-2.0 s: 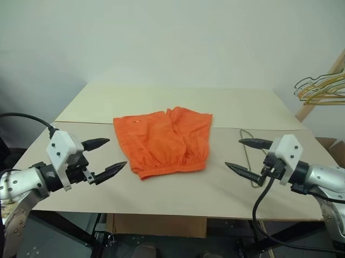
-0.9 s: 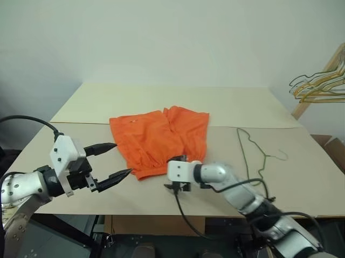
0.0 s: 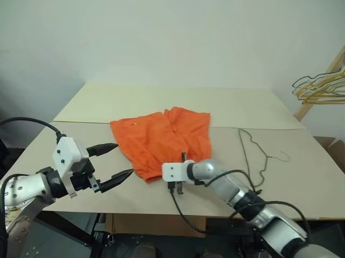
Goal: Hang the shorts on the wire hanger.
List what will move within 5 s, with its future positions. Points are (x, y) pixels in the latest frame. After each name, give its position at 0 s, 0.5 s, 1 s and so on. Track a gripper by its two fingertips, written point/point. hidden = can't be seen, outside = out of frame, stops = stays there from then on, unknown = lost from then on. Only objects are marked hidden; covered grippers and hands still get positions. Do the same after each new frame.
orange shorts: (164, 142) (174, 149) (174, 147) (173, 147) (175, 146) (179, 146) (183, 145) (180, 143) (172, 146) (165, 157) (167, 163)
olive wire hanger: (257, 157) (247, 153) (248, 153) (248, 153) (249, 153) (250, 154) (252, 154) (247, 152) (242, 150) (246, 152) (245, 152)
left gripper: (119, 145)/(134, 169) (125, 145)/(139, 170) (129, 145)/(142, 170) (134, 147)/(145, 173) (135, 151)/(145, 177) (130, 159)/(135, 184) (130, 159)/(132, 176) (128, 162)/(129, 171) (121, 178)/(121, 181) (121, 205)/(120, 211) (128, 195)/(125, 215)
right gripper: (170, 169)/(169, 173) (208, 165)/(209, 168) (213, 158)/(219, 175) (200, 169)/(198, 191) (200, 171)/(198, 181) (210, 170)/(209, 176) (217, 170)/(217, 173) (216, 168)/(216, 171) (210, 165)/(210, 168) (210, 167)/(212, 172) (221, 175)/(225, 189)

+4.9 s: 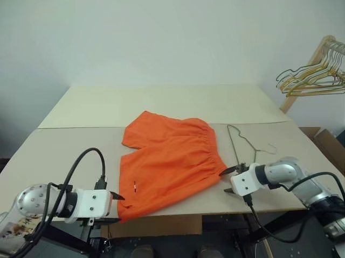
orange shorts: (167, 163) (166, 164) (164, 164) (164, 164) (164, 165) (163, 165) (162, 165) (161, 166) (161, 166) (163, 165) (164, 164)
olive wire hanger: (246, 152) (244, 151) (242, 151) (243, 147) (246, 133) (204, 123) (184, 123) (180, 117) (181, 122) (181, 129) (182, 133)
left gripper: (126, 199)/(121, 219) (138, 175)/(138, 199) (151, 151)/(154, 179) (155, 143)/(160, 173) (155, 137)/(160, 166) (148, 112)/(156, 136) (152, 126)/(159, 145) (156, 138)/(159, 146) (155, 142)/(156, 146) (152, 144)/(152, 147) (151, 145)/(151, 148)
right gripper: (218, 175)/(224, 190) (230, 172)/(232, 182) (241, 168)/(241, 174) (245, 164)/(245, 166) (242, 151)/(242, 153) (231, 126)/(231, 129) (217, 118)/(217, 121) (215, 112)/(215, 114) (215, 117)/(215, 127) (215, 126)/(215, 145) (212, 134)/(213, 154)

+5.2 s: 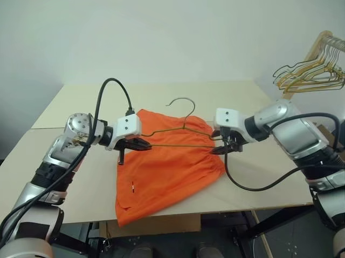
orange shorts: (165, 163) (166, 163) (168, 163) (166, 163) (165, 164) (161, 165) (150, 169) (149, 168) (149, 168) (151, 167) (147, 168)
olive wire hanger: (183, 133) (188, 133) (198, 137) (223, 144) (239, 155) (243, 163) (234, 171) (222, 164) (217, 158) (213, 152) (198, 143)
left gripper: (151, 145)/(152, 148) (150, 139)/(151, 148) (146, 128)/(148, 149) (147, 128)/(149, 153) (154, 134)/(155, 160) (156, 138)/(157, 165) (154, 140)/(155, 167) (153, 140)/(154, 168) (153, 140)/(154, 168) (153, 140)/(154, 168) (152, 129)/(150, 156)
right gripper: (210, 136)/(210, 152) (215, 146)/(214, 151) (226, 158)/(226, 161) (240, 170)/(240, 173) (247, 183)/(246, 185) (249, 192)/(249, 195) (253, 205)/(253, 207) (236, 198)/(236, 200) (225, 188)/(225, 190) (216, 178)/(217, 181) (210, 169)/(210, 171)

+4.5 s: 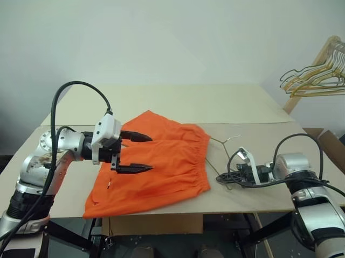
orange shorts: (151, 167) (147, 168) (143, 169) (139, 171) (138, 173) (138, 173) (138, 173) (138, 172) (136, 173) (137, 173) (143, 174)
olive wire hanger: (213, 152) (198, 143) (183, 135) (170, 129) (167, 131) (167, 131) (166, 132) (165, 130) (165, 128) (164, 127) (160, 129)
left gripper: (153, 140)/(154, 168) (152, 129)/(150, 156) (152, 119)/(147, 144) (150, 114)/(144, 136) (144, 127)/(142, 143) (143, 136)/(143, 140) (143, 135)/(143, 137) (141, 136)/(141, 138) (141, 135)/(141, 138) (141, 135)/(141, 137) (138, 137)/(138, 139)
right gripper: (216, 178)/(217, 181) (210, 169)/(210, 171) (203, 159)/(203, 162) (198, 152)/(197, 155) (198, 153)/(197, 156) (200, 149)/(199, 154) (210, 147)/(206, 161) (239, 156)/(230, 170) (206, 173)/(201, 181) (181, 176)/(182, 179) (193, 171)/(194, 174)

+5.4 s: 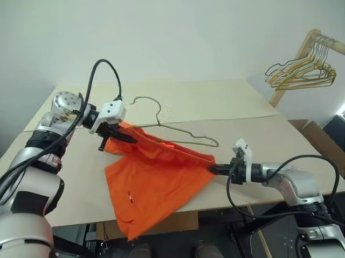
orange shorts: (152, 176) (154, 177) (154, 177) (153, 176) (160, 176) (165, 176) (166, 176) (167, 176) (168, 175) stops
olive wire hanger: (160, 132) (154, 144) (153, 148) (151, 150) (155, 146) (158, 143) (159, 145) (162, 145) (166, 144) (170, 144) (173, 142)
left gripper: (137, 140)/(137, 143) (131, 149)/(131, 152) (128, 150)/(128, 153) (127, 154)/(127, 156) (132, 151)/(132, 154) (136, 148)/(136, 151) (137, 150)/(137, 153) (135, 148)/(135, 155) (131, 143)/(131, 158) (127, 138)/(127, 161) (124, 141)/(129, 153)
right gripper: (207, 168)/(208, 170) (205, 168)/(206, 171) (206, 169)/(206, 171) (204, 163)/(204, 166) (211, 147)/(208, 156) (220, 132)/(213, 149) (172, 128)/(164, 149) (160, 135)/(154, 150) (162, 138)/(159, 148) (165, 141)/(164, 145) (167, 140)/(167, 143)

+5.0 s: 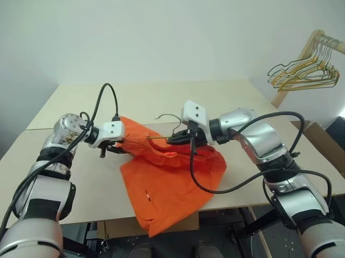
orange shorts: (171, 175) (172, 175) (173, 175) (178, 175) (180, 175) (183, 173) (189, 171) (189, 171) (194, 172) stops
olive wire hanger: (173, 142) (175, 141) (181, 143) (185, 146) (183, 145) (186, 137) (189, 131) (190, 130) (192, 132) (195, 133) (199, 134)
left gripper: (124, 141)/(129, 153) (126, 142)/(126, 147) (119, 137)/(119, 140) (116, 142)/(116, 145) (119, 144)/(119, 146) (136, 129)/(135, 142) (160, 121)/(156, 144) (156, 124)/(151, 145) (139, 128)/(137, 145) (134, 133)/(134, 140) (130, 133)/(130, 136)
right gripper: (167, 140)/(167, 143) (169, 140)/(169, 143) (177, 142)/(176, 145) (181, 145)/(181, 147) (179, 144)/(178, 147) (181, 136)/(181, 139) (185, 129)/(184, 132) (185, 128)/(185, 132) (188, 131)/(187, 134) (191, 131)/(191, 135) (196, 132)/(195, 135)

